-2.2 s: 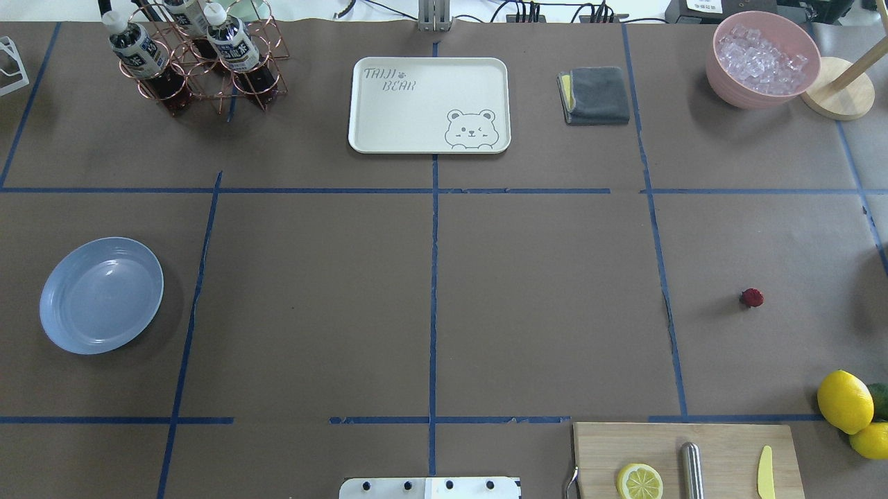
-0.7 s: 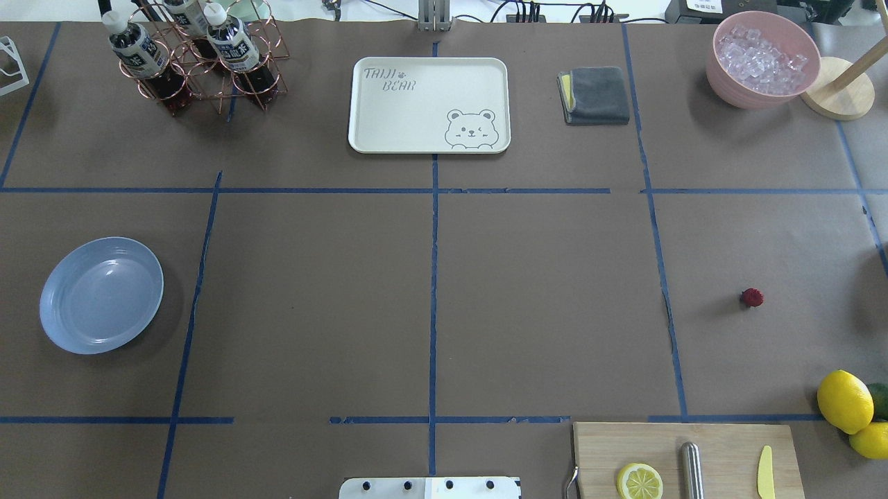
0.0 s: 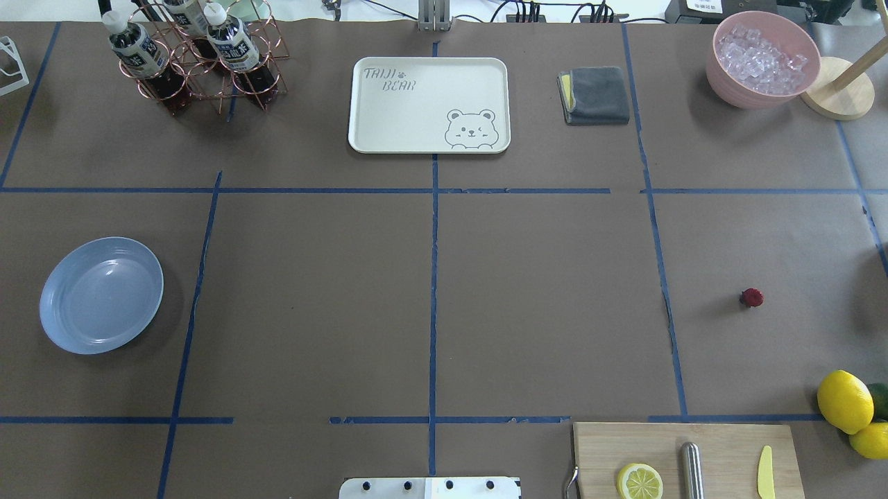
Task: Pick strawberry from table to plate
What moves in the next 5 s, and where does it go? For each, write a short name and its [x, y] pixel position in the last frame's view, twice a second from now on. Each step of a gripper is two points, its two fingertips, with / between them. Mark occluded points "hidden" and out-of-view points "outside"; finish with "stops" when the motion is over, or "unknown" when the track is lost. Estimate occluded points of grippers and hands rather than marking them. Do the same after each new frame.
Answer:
blue plate: [101, 295] [101, 295] [101, 295] [101, 295] [101, 295] [103, 297] [105, 298] [117, 293] [251, 241] [392, 264] [437, 282]
robot's left gripper: outside outside outside outside/[22, 278] [21, 284]/[54, 294] [35, 288]/[63, 297] [50, 288]/[67, 293] [71, 282]/[73, 282] [177, 240]/[179, 239] [349, 281]/[351, 280] [384, 293]/[386, 293]

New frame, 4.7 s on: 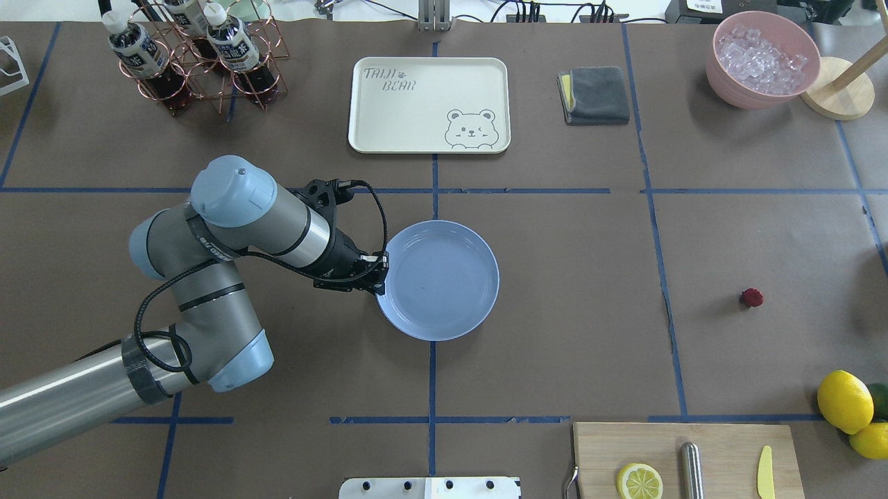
red strawberry: [751, 298] [751, 298] [751, 298] [751, 298] [751, 298] [751, 298] [751, 298] [751, 298] [751, 298] [750, 294] [722, 282]
robot's left gripper: [376, 290]/[378, 289] [384, 296]/[386, 295] [382, 295]/[385, 294] [360, 285]/[400, 276] [356, 278]/[401, 268] [353, 278]/[398, 268] [351, 278]/[396, 268] [350, 277]/[396, 266] [349, 277]/[395, 266] [346, 277]/[392, 266] [303, 243]/[348, 230]
robot's right gripper: outside outside outside [851, 253]/outside [764, 263]/[810, 262] [738, 286]/[785, 286] [733, 296]/[780, 295] [730, 299]/[772, 298] [735, 296]/[758, 296] [732, 289]/[748, 288] [680, 273]/[696, 274]

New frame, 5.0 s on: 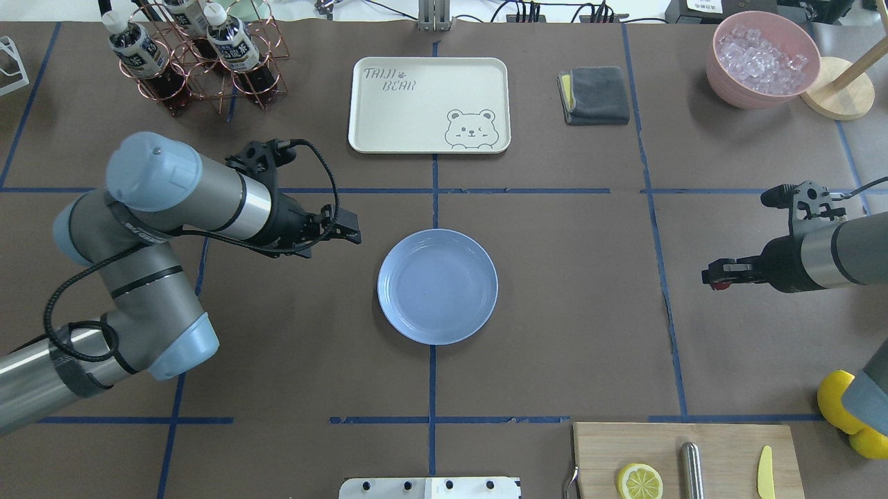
red strawberry: [720, 281] [573, 265] [476, 267] hidden hidden hidden hidden hidden hidden [438, 283] [438, 283]
robot's left gripper: [298, 239]/[344, 226] [226, 201]/[271, 196] [141, 175]/[188, 180] [75, 144]/[125, 151] [57, 152]/[108, 158] [56, 152]/[108, 158] [57, 151]/[108, 157] [57, 151]/[109, 156] [58, 151]/[109, 156] [59, 152]/[109, 158] [28, 151]/[75, 164]
robot's right gripper: [672, 272]/[689, 273] [540, 258]/[558, 262] [438, 271]/[456, 277] [419, 290]/[437, 295] [422, 280]/[440, 285] [427, 277]/[445, 281] [430, 278]/[447, 282] [431, 279]/[448, 283] [422, 277]/[455, 285] [411, 260]/[462, 273] [522, 239]/[577, 249]

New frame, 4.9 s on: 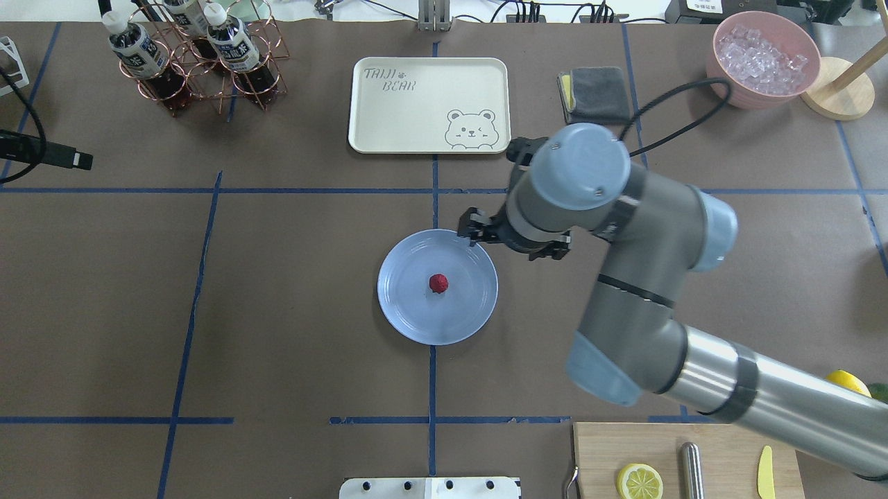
robot's left gripper: [42, 153]/[90, 163] outside/[23, 165] outside outside outside outside outside outside outside outside outside
robot's right gripper: [487, 241]/[541, 253] [648, 226]/[704, 229] [813, 214]/[869, 211] outside outside outside outside outside outside outside outside

